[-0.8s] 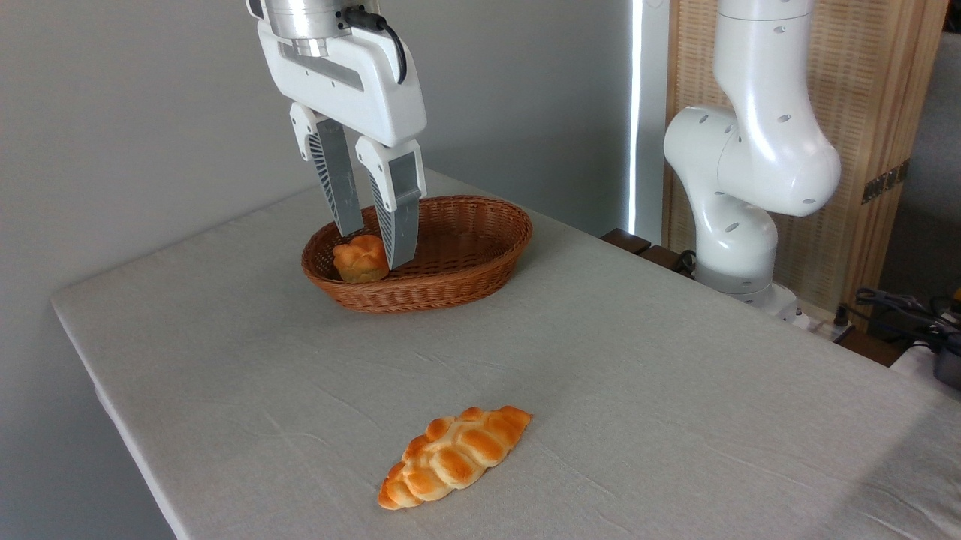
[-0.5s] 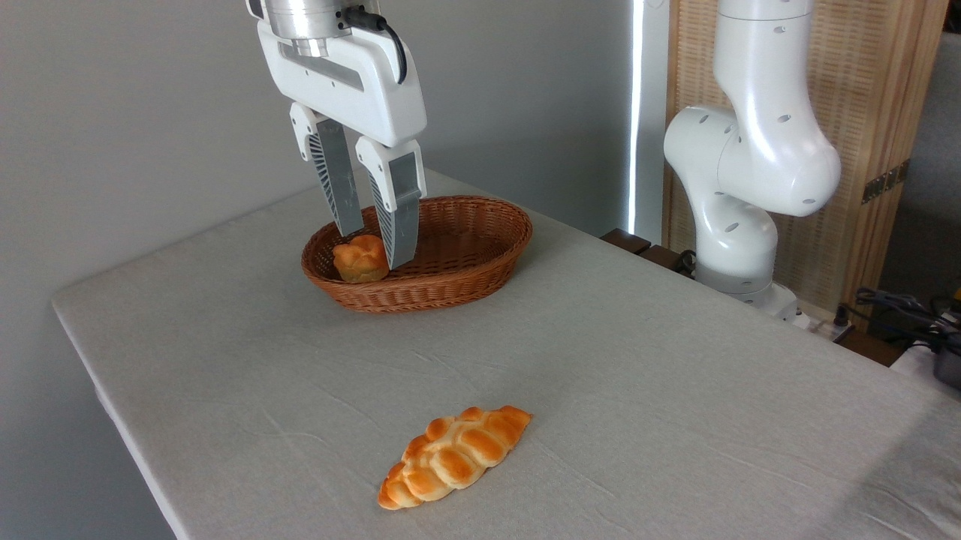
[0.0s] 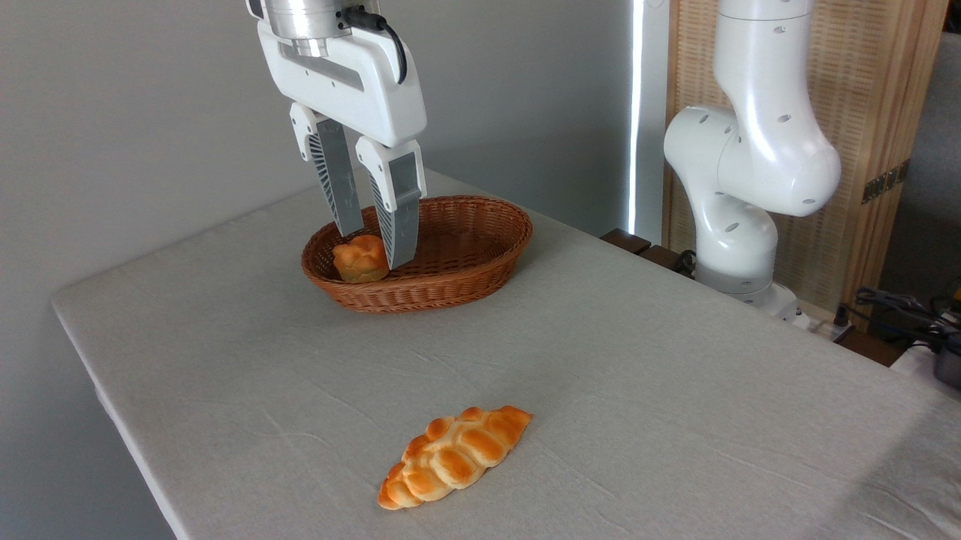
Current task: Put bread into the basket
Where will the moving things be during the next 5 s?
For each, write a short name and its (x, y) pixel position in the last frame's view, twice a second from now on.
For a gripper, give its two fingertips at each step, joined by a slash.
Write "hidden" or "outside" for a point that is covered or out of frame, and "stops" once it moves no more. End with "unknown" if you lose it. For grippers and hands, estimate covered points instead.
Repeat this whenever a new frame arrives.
braided bread loaf: (453, 456) (453, 456) (453, 456) (453, 456) (453, 456) (454, 457) (453, 447) (446, 393) (430, 231) (442, 215) (441, 243)
robot gripper: (351, 233)/(402, 266) (354, 311)/(405, 348) (367, 371)/(416, 408) (394, 402)/(439, 435) (421, 433)/(462, 461) (432, 442)/(466, 467) (433, 433)/(462, 453) (426, 380)/(450, 395) (411, 218)/(428, 229) (426, 206)/(441, 214) (428, 227)/(443, 236)

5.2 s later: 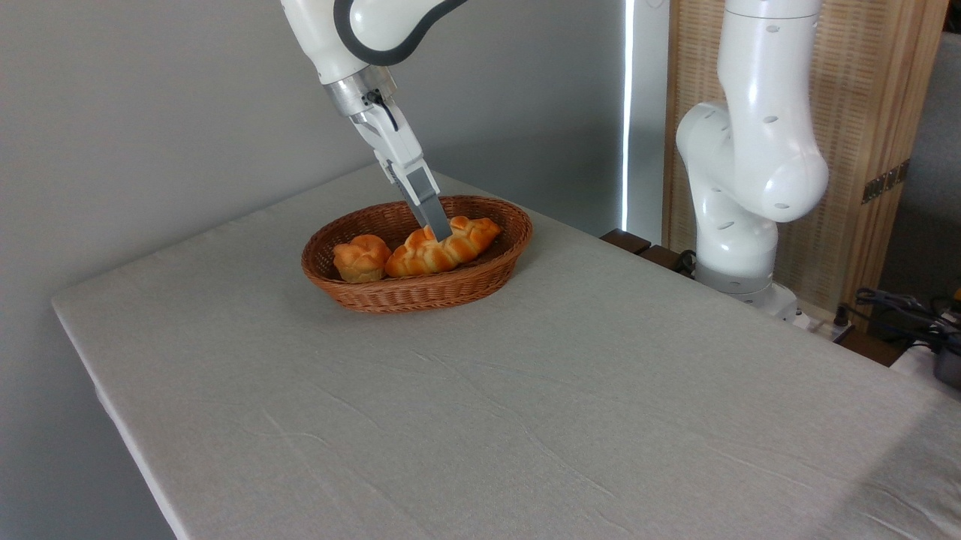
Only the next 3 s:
robot gripper: (429, 229)/(444, 239) (426, 228)/(447, 240) (390, 207)/(416, 222) (353, 226)/(395, 256) (339, 233)/(386, 262) (347, 231)/(396, 262) (348, 233)/(399, 264)

